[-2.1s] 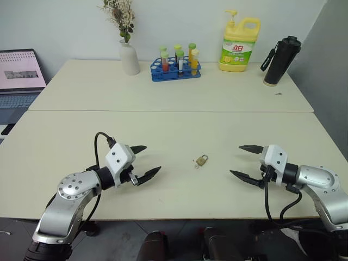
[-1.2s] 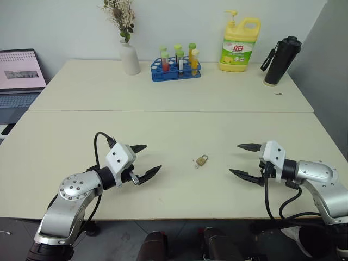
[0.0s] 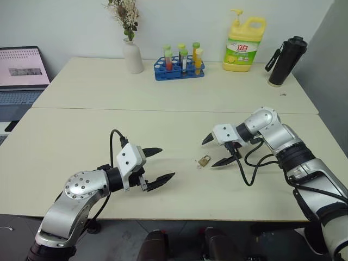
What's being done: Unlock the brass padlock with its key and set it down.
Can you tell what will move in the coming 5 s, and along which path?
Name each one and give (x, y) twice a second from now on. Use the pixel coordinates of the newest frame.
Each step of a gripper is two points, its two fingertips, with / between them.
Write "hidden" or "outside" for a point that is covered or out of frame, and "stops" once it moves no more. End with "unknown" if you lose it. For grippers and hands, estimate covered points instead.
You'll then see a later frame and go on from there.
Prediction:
brass padlock: (204, 160) (201, 160) (203, 160) (206, 157) (207, 156) (205, 158) (204, 158) (206, 154) (210, 144) (215, 133) (207, 128)
small silver key: (200, 166) (196, 166) (197, 164) (199, 159) (199, 156) (197, 158) (196, 158) (197, 154) (202, 143) (206, 133) (198, 127)
left gripper: (163, 150)/(176, 173) (158, 156)/(171, 181) (156, 158)/(169, 184) (159, 156)/(171, 181) (164, 154)/(174, 178) (165, 154)/(175, 178) (167, 157)/(176, 182) (168, 154)/(176, 180) (169, 144)/(179, 168) (169, 134)/(181, 156) (175, 123)/(186, 142)
right gripper: (202, 144)/(212, 166) (198, 153)/(206, 166) (198, 158)/(204, 165) (202, 154)/(205, 161) (206, 150)/(204, 162) (209, 147)/(203, 167) (206, 148)/(200, 168) (204, 145)/(200, 163) (207, 137)/(204, 150) (209, 128)/(209, 136) (202, 122)/(202, 129)

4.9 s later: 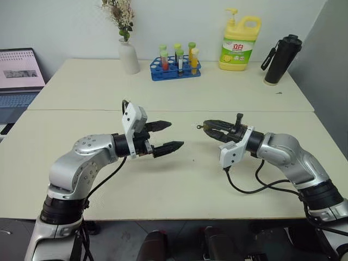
brass padlock: (209, 128) (200, 127) (198, 128) (197, 129) (197, 129) (196, 131) (196, 131) (196, 131) (197, 130) (197, 128) (198, 126)
small silver key: (200, 127) (190, 127) (189, 128) (188, 129) (188, 129) (187, 131) (187, 131) (187, 131) (187, 130) (187, 128) (188, 126)
left gripper: (172, 124)/(184, 142) (185, 119)/(195, 139) (188, 121)/(192, 131) (187, 123)/(191, 130) (184, 124)/(188, 131) (183, 127)/(186, 134) (183, 127)/(186, 135) (187, 129)/(189, 135) (189, 128)/(191, 132) (190, 126)/(191, 129) (190, 123)/(192, 128)
right gripper: (203, 122)/(203, 129) (194, 121)/(194, 129) (193, 123)/(193, 130) (192, 123)/(192, 131) (192, 123)/(192, 132) (191, 126)/(191, 133) (191, 126)/(191, 134) (191, 125)/(191, 134) (191, 125)/(191, 133) (191, 122)/(191, 132) (192, 120)/(192, 129)

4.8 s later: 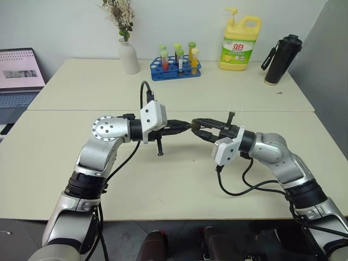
brass padlock: (198, 126) (198, 125) (197, 124) (196, 125) (196, 125) (197, 125) (199, 128) (199, 131) (198, 135) (197, 139) (197, 141)
small silver key: (188, 126) (189, 125) (188, 124) (187, 125) (187, 125) (187, 125) (188, 128) (189, 130) (188, 134) (188, 137) (187, 138)
left gripper: (191, 125)/(191, 127) (188, 120)/(192, 129) (188, 119)/(193, 131) (191, 121)/(195, 132) (195, 123)/(198, 129) (196, 124)/(199, 128) (197, 126)/(199, 131) (197, 129)/(199, 134) (197, 133)/(199, 138) (196, 137)/(198, 142) (195, 138)/(197, 143)
right gripper: (192, 120)/(191, 130) (193, 119)/(192, 129) (192, 118)/(192, 129) (191, 119)/(192, 130) (191, 119)/(192, 131) (199, 121)/(197, 136) (205, 131)/(204, 140) (207, 133)/(207, 136) (206, 134)/(206, 136) (204, 141)/(204, 143) (205, 145)/(205, 147)

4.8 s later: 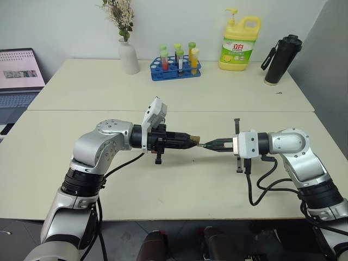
brass padlock: (197, 141) (197, 140) (197, 140) (197, 140) (196, 140) (196, 140) (197, 141) (194, 147) (192, 152) (191, 156) (191, 158)
small silver key: (187, 139) (187, 138) (186, 138) (186, 138) (186, 138) (186, 138) (187, 138) (184, 144) (183, 151) (183, 156) (184, 161)
left gripper: (195, 138)/(197, 144) (195, 138)/(197, 143) (195, 137)/(197, 142) (195, 137)/(197, 142) (194, 137)/(196, 142) (194, 137)/(196, 142) (195, 137)/(197, 143) (193, 143)/(195, 148) (192, 147)/(195, 153) (194, 147)/(198, 156) (191, 147)/(196, 159)
right gripper: (204, 144)/(203, 147) (207, 145)/(207, 148) (217, 142)/(217, 144) (209, 146)/(209, 148) (202, 149)/(202, 152) (201, 145)/(202, 148) (202, 146)/(202, 149) (207, 151)/(207, 157) (213, 152)/(211, 165) (215, 152)/(212, 174) (217, 151)/(213, 180)

